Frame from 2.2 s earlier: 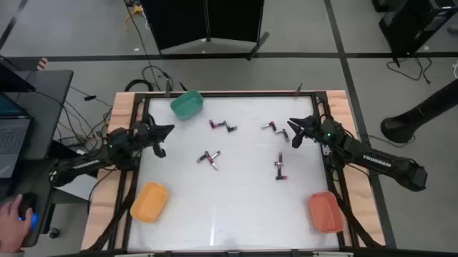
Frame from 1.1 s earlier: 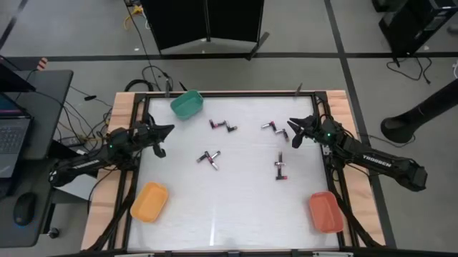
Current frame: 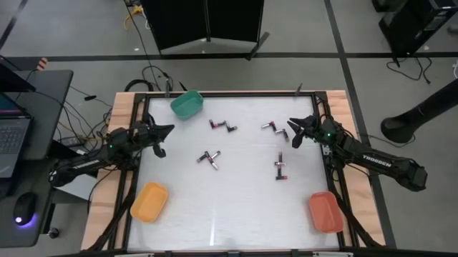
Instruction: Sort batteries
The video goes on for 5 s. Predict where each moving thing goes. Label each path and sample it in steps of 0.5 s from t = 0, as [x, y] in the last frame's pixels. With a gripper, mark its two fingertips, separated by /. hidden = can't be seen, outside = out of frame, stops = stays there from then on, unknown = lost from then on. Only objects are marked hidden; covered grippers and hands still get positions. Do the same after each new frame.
robot's right gripper: [287, 122]/[289, 119] [287, 118]/[289, 116] [284, 118]/[284, 118] [281, 140]/[281, 140] [283, 173]/[284, 172] [288, 186]/[289, 180] [285, 183]/[286, 175] [285, 182]/[286, 175] [286, 180]/[286, 176] [287, 183]/[287, 180] [289, 188]/[290, 184]

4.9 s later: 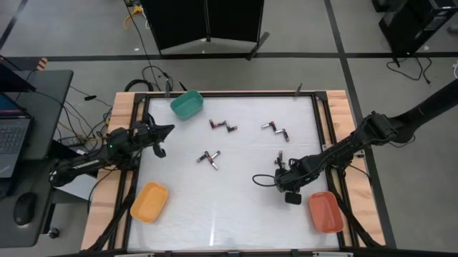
robot's right gripper: [289, 188]/[290, 184] [287, 188]/[288, 183] [288, 188]/[288, 186] [302, 199]/[303, 197] [329, 210]/[329, 207] [320, 206]/[320, 203] [315, 208]/[316, 205] [315, 205]/[316, 202] [312, 205]/[312, 202] [314, 206]/[313, 201] [310, 204]/[310, 199]

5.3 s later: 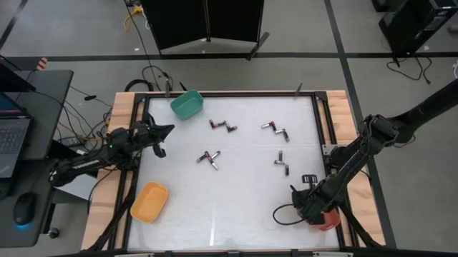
robot's left gripper: [175, 126]/[175, 127] [175, 126]/[175, 127] [175, 126]/[175, 127] [175, 126]/[175, 127] [173, 125]/[174, 125] [170, 122]/[170, 122] [174, 132]/[174, 132] [198, 142]/[198, 143] [209, 156]/[208, 158] [215, 163]/[212, 169] [218, 166]/[216, 171]
robot's right gripper: [307, 202]/[307, 201] [303, 203]/[303, 202] [302, 206]/[302, 204] [309, 202]/[309, 201] [270, 188]/[270, 188] [247, 158]/[247, 158] [247, 145]/[247, 145] [249, 135]/[249, 135] [253, 134]/[253, 134] stops

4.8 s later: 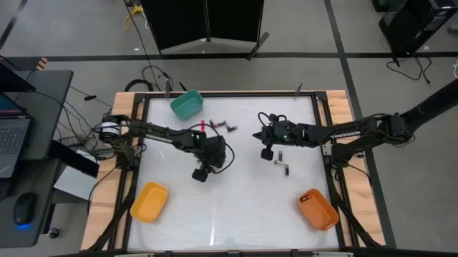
robot's left gripper: [218, 166]/[215, 171] [218, 164]/[215, 169] [216, 169]/[215, 171] [217, 174]/[216, 176] [194, 176]/[194, 179] [177, 190]/[178, 192] [163, 197]/[165, 198] [156, 198]/[158, 199] [155, 199]/[159, 202] [150, 193]/[154, 197] [194, 172]/[194, 172]
robot's right gripper: [253, 136]/[253, 136] [254, 136]/[254, 136] [253, 136]/[254, 136] [253, 136]/[254, 136] [251, 139]/[251, 139] [249, 144]/[249, 144] [249, 151]/[249, 151] [249, 154]/[249, 154] [249, 155]/[249, 154] [249, 150]/[249, 150] [252, 152]/[252, 152]

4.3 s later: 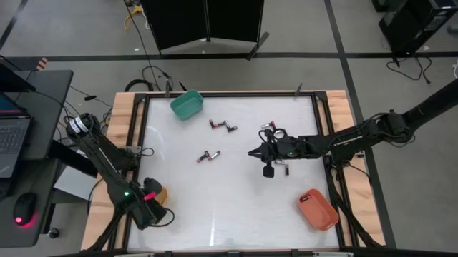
robot's left gripper: [150, 202]/[154, 206] [178, 179]/[178, 180] [211, 163]/[211, 163] [213, 134]/[213, 134] [210, 130]/[210, 130] [210, 131]/[210, 132] [211, 130]/[211, 130] [211, 130]/[211, 130] [210, 131]/[210, 131] [210, 131]/[210, 131] [214, 127]/[214, 128]
robot's right gripper: [249, 155]/[249, 153] [251, 151]/[251, 151] [252, 147]/[252, 147] [252, 138]/[252, 138] [248, 124]/[248, 123] [246, 126]/[247, 124] [275, 141]/[278, 138] [286, 143]/[290, 140] [286, 139]/[289, 137] [288, 142]/[290, 141] [257, 138]/[258, 136]

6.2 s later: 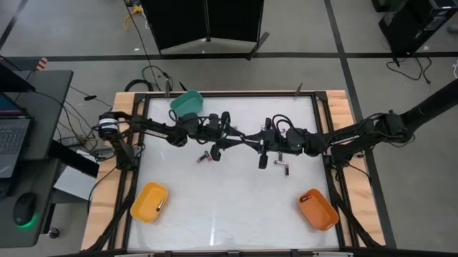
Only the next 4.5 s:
robot's left gripper: [245, 135]/[243, 142] [248, 136]/[247, 142] [248, 138]/[247, 141] [238, 129]/[237, 132] [204, 106]/[205, 109] [189, 98]/[190, 100] [191, 102]/[192, 104] [191, 102]/[193, 105] [202, 95]/[202, 95] [215, 117]/[215, 118]
robot's right gripper: [242, 140]/[242, 138] [242, 140]/[242, 137] [242, 140]/[242, 138] [243, 137]/[246, 128] [248, 138]/[250, 134] [249, 137]/[250, 136] [250, 138]/[251, 137] [250, 138]/[251, 137] [251, 138]/[251, 138] [254, 142]/[254, 142]

